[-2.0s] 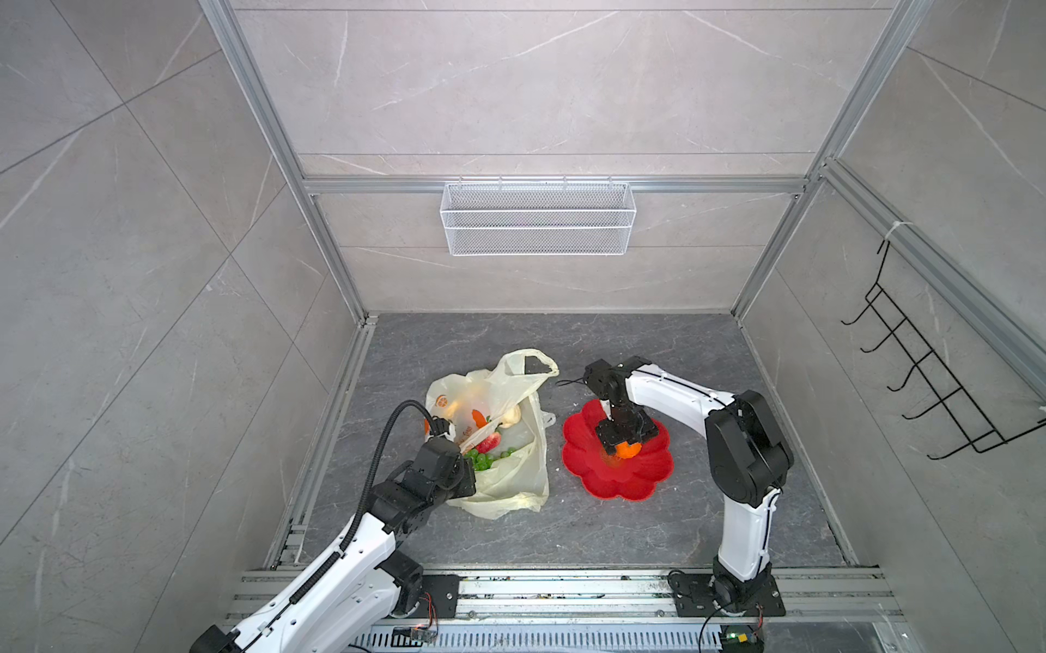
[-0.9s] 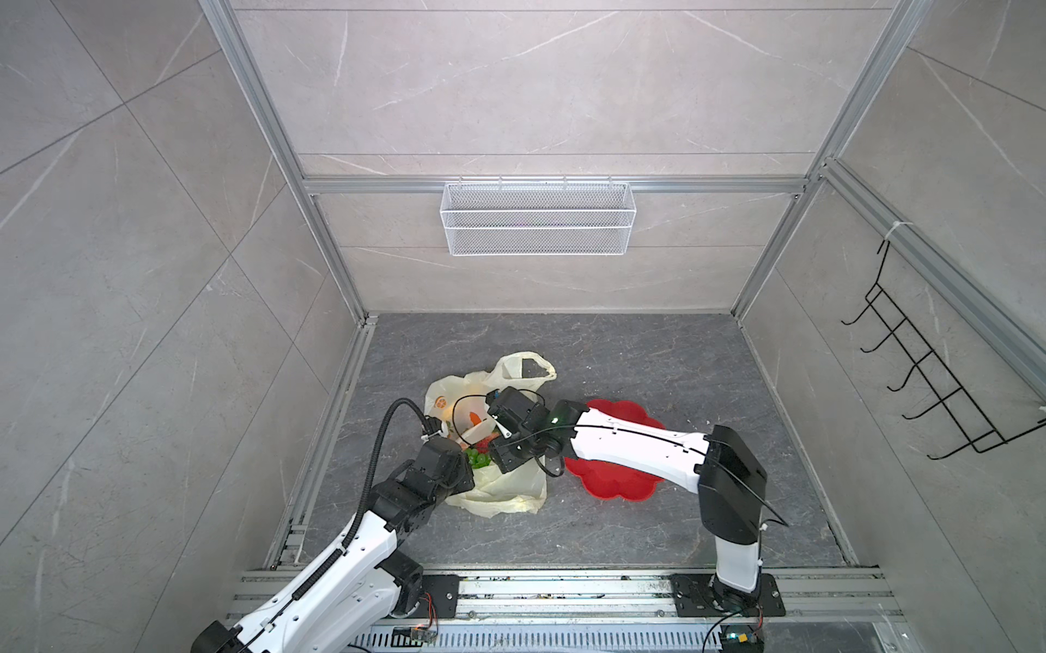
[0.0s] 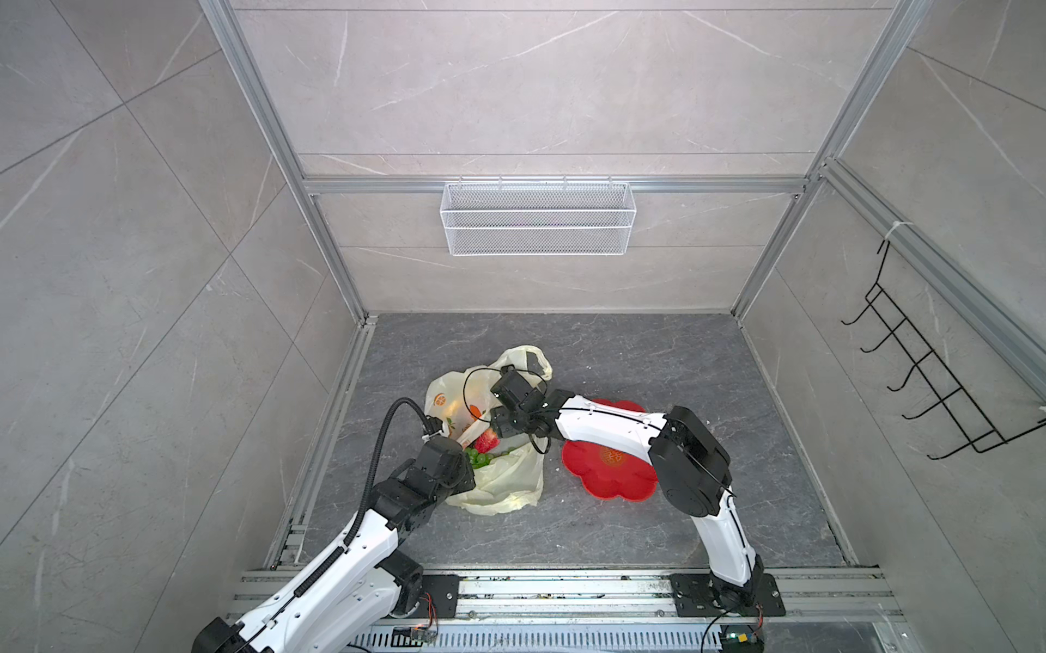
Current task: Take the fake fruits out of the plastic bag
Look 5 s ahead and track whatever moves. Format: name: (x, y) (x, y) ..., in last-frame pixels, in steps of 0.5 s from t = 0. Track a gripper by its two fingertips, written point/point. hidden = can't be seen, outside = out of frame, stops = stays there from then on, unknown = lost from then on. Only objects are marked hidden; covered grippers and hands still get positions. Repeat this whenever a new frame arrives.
beige fruit: hidden hidden hidden hidden hidden (512, 431) (533, 420) (587, 415) (637, 431) (635, 437) (633, 443)
left gripper: (459, 449)/(464, 454) (459, 447)/(464, 452) (459, 444)/(464, 449) (477, 422)/(478, 441) (468, 430)/(482, 437) (456, 433)/(469, 434) (456, 431)/(464, 434) (461, 433)/(468, 436) stops
right gripper: (492, 424)/(505, 436) (485, 413)/(497, 428) (485, 413)/(497, 426) (491, 422)/(499, 439) (495, 426)/(504, 442) (501, 436)/(514, 435) (524, 432)/(541, 421) (577, 427)/(597, 416) (628, 441)/(647, 431) (624, 446)/(645, 438) (621, 452)/(643, 445)

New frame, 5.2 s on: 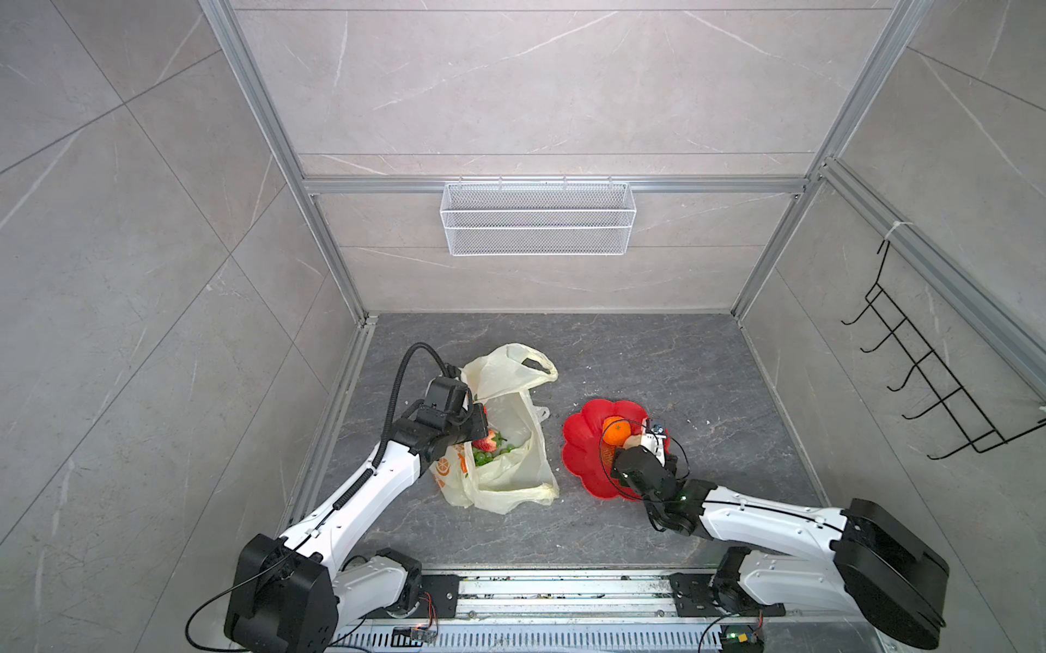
pale yellow plastic bag: (497, 433) (495, 434) (493, 435) (492, 436) (492, 436) (492, 436) (493, 442) (496, 456) stops
red apple: (477, 415) (477, 416) (476, 417) (476, 417) (476, 416) (476, 415) (484, 420) (505, 435) (522, 436) (563, 436) (588, 439)
red strawberry: (489, 441) (487, 441) (485, 441) (484, 441) (484, 442) (484, 442) (487, 447) (496, 459) (504, 463) stops
green grape bunch: (484, 455) (479, 457) (475, 458) (473, 458) (473, 457) (474, 456) (474, 461) (475, 475) stops
right gripper: (619, 454)/(642, 447) (568, 449)/(588, 442) (516, 445)/(533, 436) (483, 440)/(498, 431) (477, 434)/(493, 426) (471, 428)/(488, 421) (475, 431)/(493, 423) (495, 446)/(513, 436) (510, 447)/(531, 436) (550, 447)/(574, 436) (577, 448)/(599, 437)

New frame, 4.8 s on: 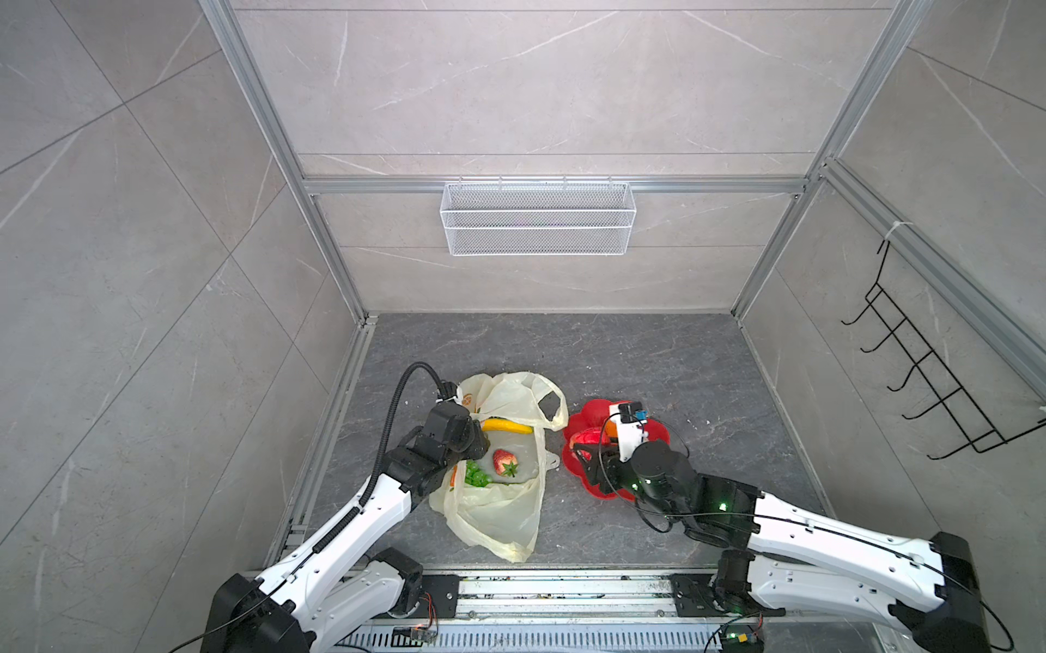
right gripper: (575, 449)/(600, 439) (579, 448)/(598, 435) (579, 445)/(594, 428) (579, 444)/(593, 428) (580, 447)/(595, 429) (588, 447)/(601, 431) (559, 451)/(573, 441) (508, 465)/(522, 454) (493, 469)/(507, 459) stops

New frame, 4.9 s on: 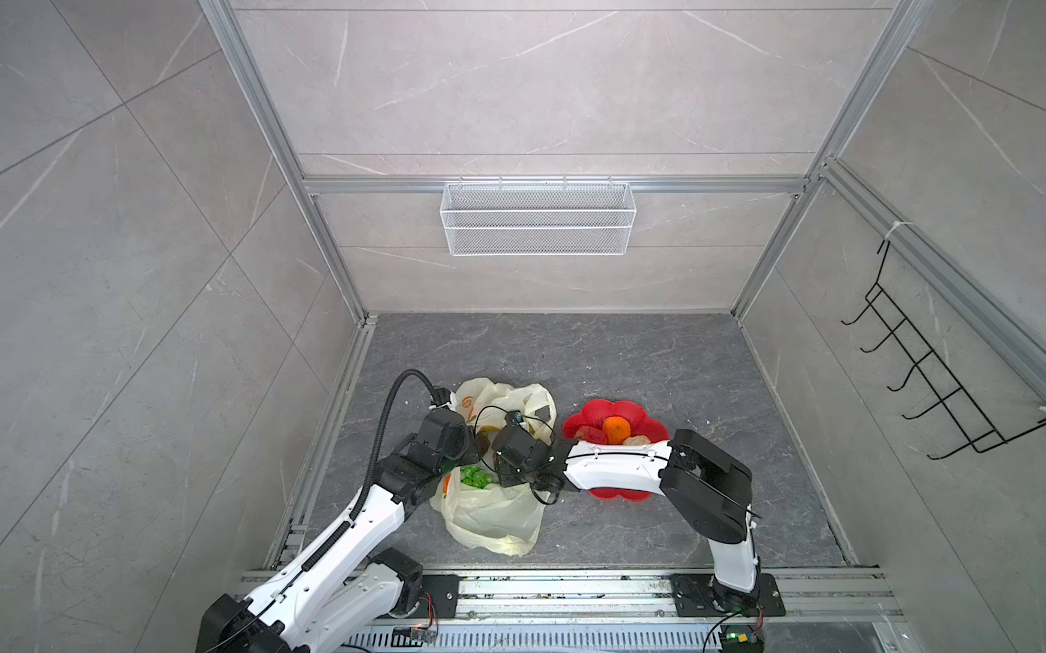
red strawberry: hidden hidden (538, 455) hidden hidden hidden hidden hidden hidden hidden (606, 470)
right gripper: (494, 469)/(505, 460) (518, 468)/(532, 455) (560, 466)/(575, 454) (599, 469)/(617, 463) (596, 476)/(617, 473) (593, 473)/(615, 470) (591, 471)/(613, 467) (557, 472)/(576, 466) (515, 474)/(530, 465) (485, 470)/(497, 459) (479, 424)/(494, 415)

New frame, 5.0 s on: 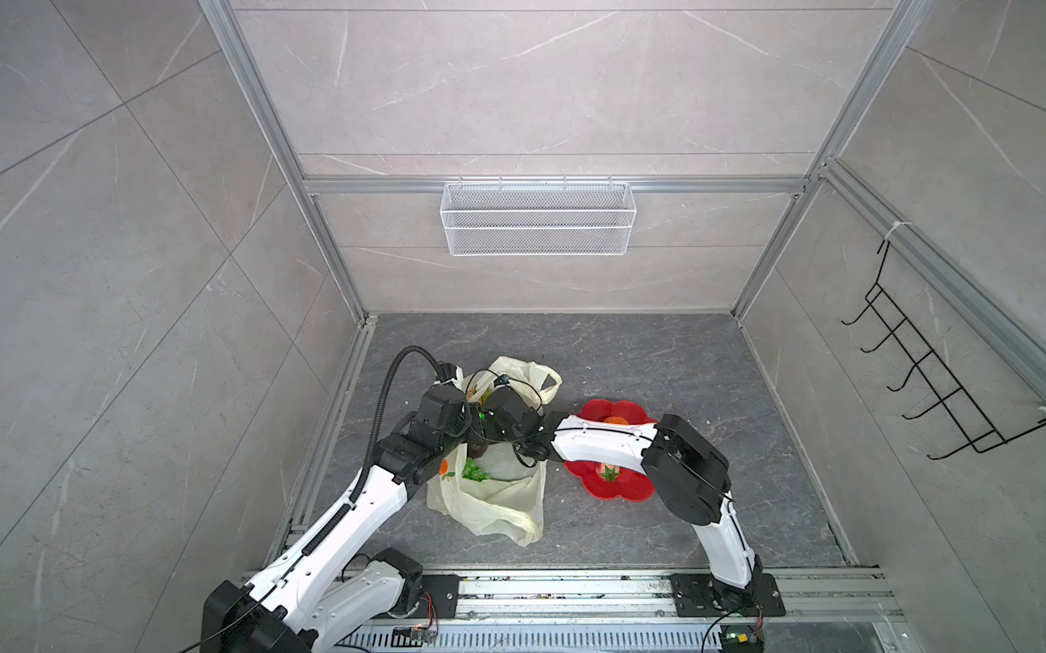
round green fruit: (485, 402) hidden hidden hidden hidden (498, 435) (521, 438) hidden hidden hidden hidden
right gripper: (479, 424)/(494, 415) (474, 411)/(490, 405) (470, 399)/(486, 395) (468, 398)/(484, 393) (478, 421)/(494, 412) (491, 448)/(508, 435) (516, 450)/(535, 439) (537, 458)/(556, 447) (558, 466)/(576, 454) (564, 471)/(582, 459) (549, 472)/(565, 459)

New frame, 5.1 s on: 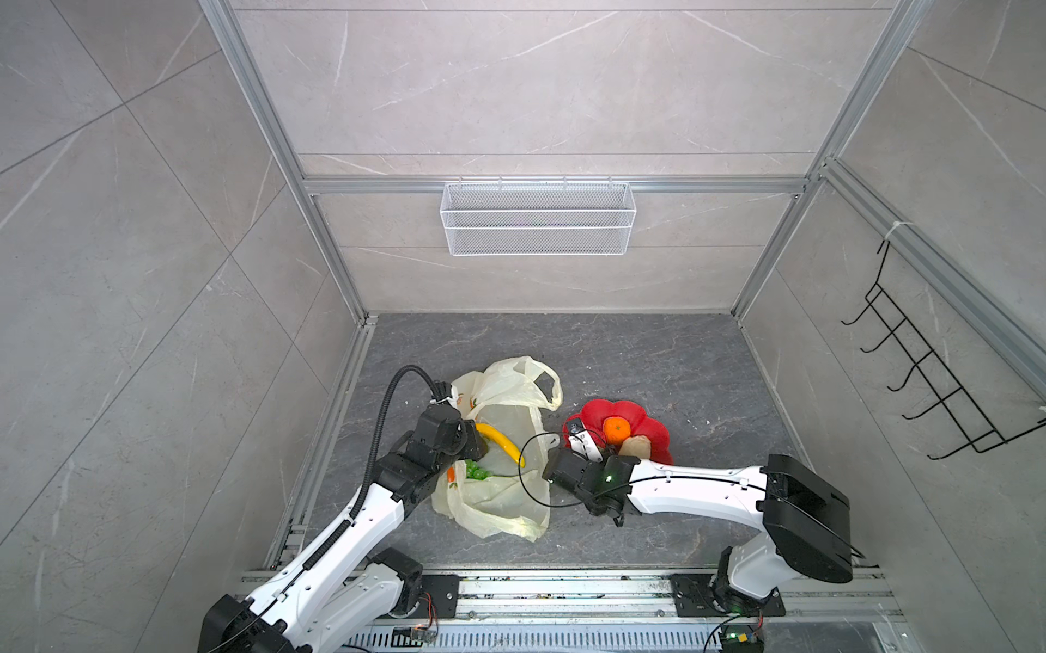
left gripper: (469, 442)/(476, 447) (469, 442)/(476, 447) (469, 442)/(476, 447) (468, 444)/(474, 449) (461, 451)/(467, 456) (454, 459)/(461, 464) (451, 465)/(457, 470) (448, 472)/(454, 477) stops
right gripper: (546, 472)/(562, 459) (553, 468)/(570, 456) (560, 465)/(577, 454) (557, 461)/(575, 451) (517, 458)/(533, 447) (477, 455)/(491, 443) (468, 452)/(481, 441) (466, 449)/(479, 439) (468, 446)/(480, 437) (476, 449)/(487, 439) (482, 450)/(494, 441)

